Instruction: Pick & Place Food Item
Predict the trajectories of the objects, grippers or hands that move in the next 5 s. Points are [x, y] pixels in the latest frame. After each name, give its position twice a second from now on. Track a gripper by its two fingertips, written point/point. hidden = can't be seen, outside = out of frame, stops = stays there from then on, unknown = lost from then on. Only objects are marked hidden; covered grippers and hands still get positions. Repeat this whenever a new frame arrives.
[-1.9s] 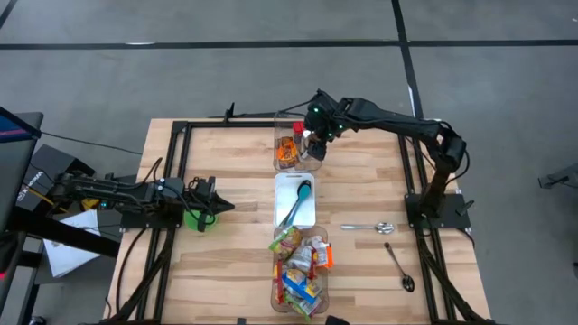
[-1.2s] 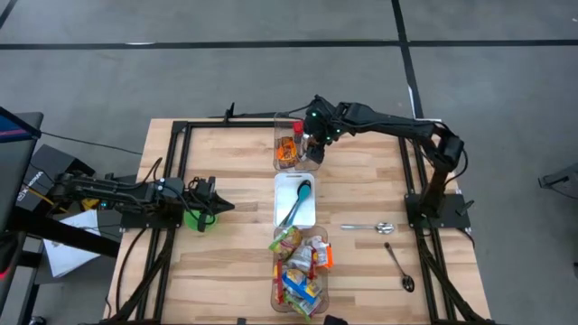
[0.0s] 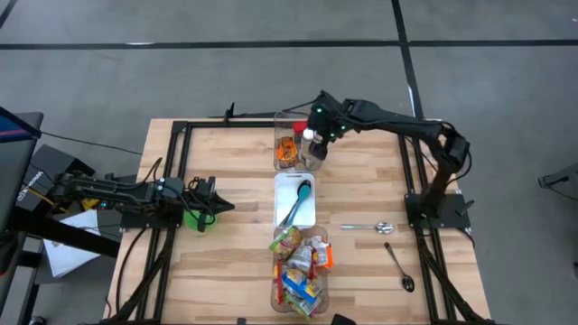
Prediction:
black spoon: [399, 268] [399, 268] [399, 268] [399, 268] [399, 268] [399, 268] [399, 268] [399, 268] [398, 269] [390, 266] [373, 254]
robot's right gripper: [308, 150]/[315, 135] [336, 152]/[345, 137] [356, 186]/[368, 171] [379, 224]/[395, 211] [391, 264]/[408, 253] [398, 275]/[414, 266] [396, 275]/[411, 267] [393, 281]/[407, 273] [396, 280]/[404, 275] [397, 279]/[398, 279] [380, 269]/[380, 269]

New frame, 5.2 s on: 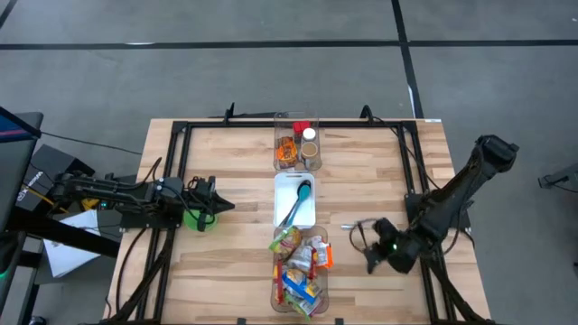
black spoon: [366, 249] [342, 207] [325, 184] [307, 193] [296, 201] stops
robot's right gripper: [368, 257]/[368, 257] [342, 216]/[342, 216] [323, 186]/[324, 185] [303, 199]/[303, 198] [298, 205]/[297, 205] [297, 196]/[296, 196] [296, 191]/[295, 191] [297, 190]/[297, 189] [298, 189]/[297, 187] [298, 190]/[296, 188] [314, 170]/[314, 167]

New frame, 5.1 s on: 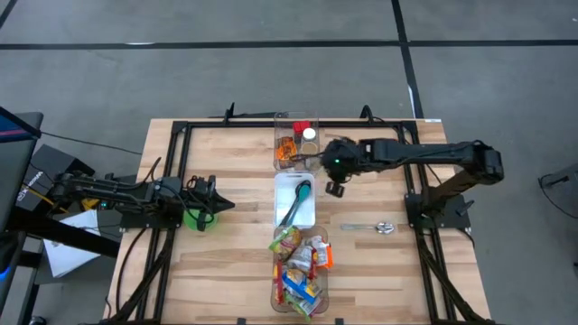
silver spoon: [368, 227] [368, 227] [368, 227] [368, 227] [370, 227] [370, 227] [359, 218] [353, 211] hidden hidden hidden
robot's right gripper: [323, 171]/[324, 167] [350, 203]/[352, 201] [366, 222]/[370, 223] [363, 231]/[366, 232] [375, 232]/[378, 232] [383, 228]/[386, 228] [366, 216]/[369, 215] [363, 203]/[366, 202] [360, 207]/[363, 208] [348, 208]/[351, 210] [345, 210]/[351, 214]

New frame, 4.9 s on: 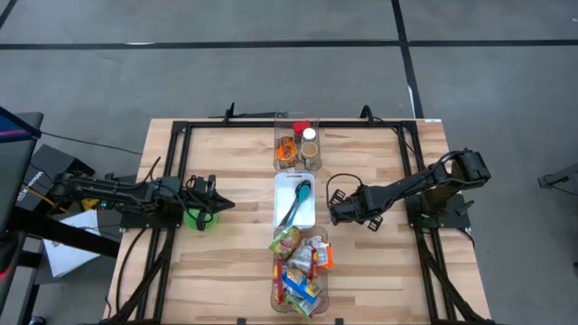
silver spoon: hidden hidden [356, 213] [355, 215] [349, 200] [330, 184] [305, 187] [297, 200] [295, 202] [297, 198] [299, 195]
robot's right gripper: [346, 210]/[351, 214] [350, 207]/[356, 211] [354, 211]/[356, 212] [355, 214]/[356, 215] [350, 200]/[350, 200] [328, 177]/[328, 177] [307, 179]/[307, 179] [299, 192]/[299, 192] [294, 199]/[294, 199] [297, 195]/[297, 195] [299, 191]/[299, 191]

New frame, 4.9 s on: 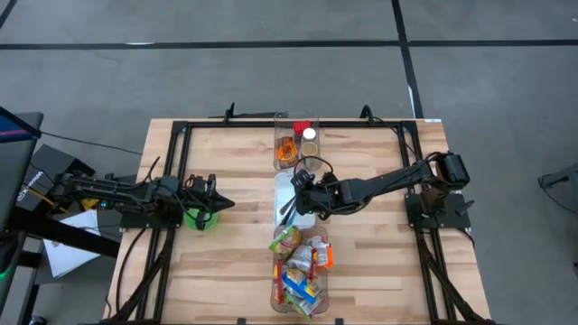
robot's right gripper: [299, 191]/[299, 191] [296, 195]/[296, 195] [297, 195]/[297, 195] [295, 193]/[296, 195] [295, 193]/[296, 195] [299, 177]/[300, 178] [333, 154]/[335, 154] [343, 159]/[343, 158] [325, 194]/[325, 194] [311, 198]/[311, 198] [323, 198]/[323, 198]

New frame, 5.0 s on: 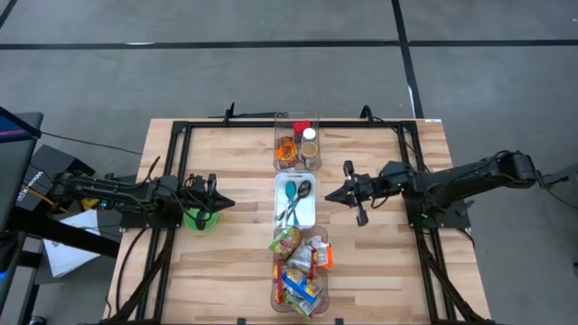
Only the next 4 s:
robot's right gripper: [323, 198]/[323, 198] [341, 193]/[341, 193] [353, 193]/[353, 193] [359, 192]/[359, 192] stops

